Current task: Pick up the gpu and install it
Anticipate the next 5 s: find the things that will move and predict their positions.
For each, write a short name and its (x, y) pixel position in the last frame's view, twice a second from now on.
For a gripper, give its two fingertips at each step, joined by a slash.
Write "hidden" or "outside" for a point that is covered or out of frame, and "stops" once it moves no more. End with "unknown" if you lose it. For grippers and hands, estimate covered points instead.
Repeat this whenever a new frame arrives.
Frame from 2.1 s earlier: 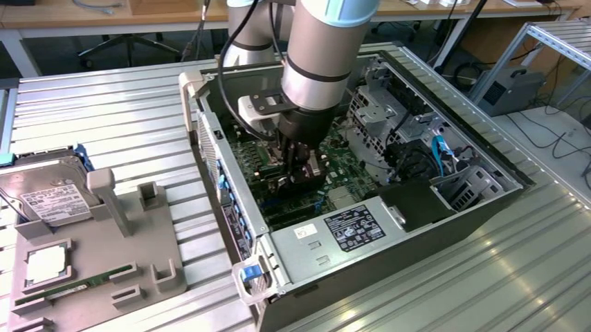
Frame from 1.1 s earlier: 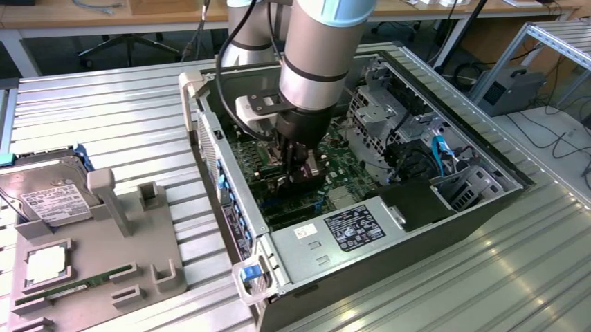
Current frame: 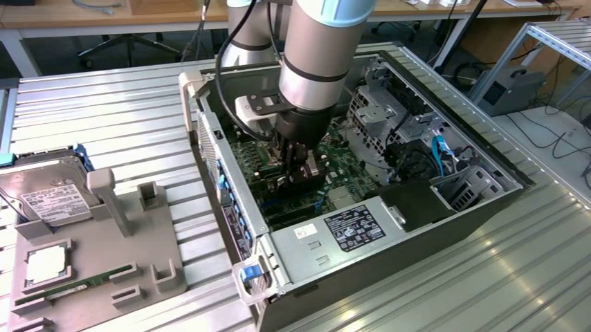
gripper: (285, 173)/(289, 181) (285, 174)/(289, 181) (285, 174)/(289, 181) (285, 174)/(288, 182) (285, 174)/(288, 182) (284, 174)/(288, 182) (285, 174)/(288, 182) (282, 168)/(291, 187) (281, 163)/(293, 190) (281, 160)/(294, 188) (282, 153)/(296, 181)

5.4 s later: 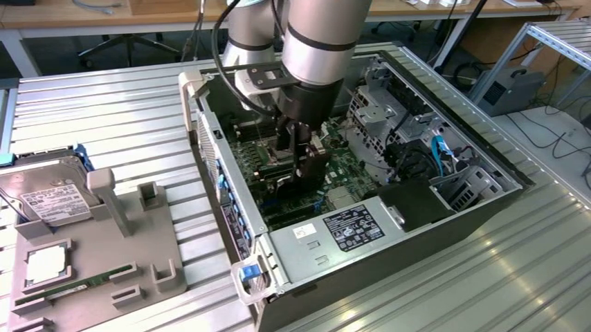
gripper: (283, 146)/(297, 175) (285, 134)/(300, 164) (286, 127)/(302, 157) (286, 127)/(302, 156) (288, 132)/(299, 153) (292, 149)/(292, 149) (291, 154)/(291, 154) (292, 159)/(293, 159) (291, 164)/(292, 164) stops

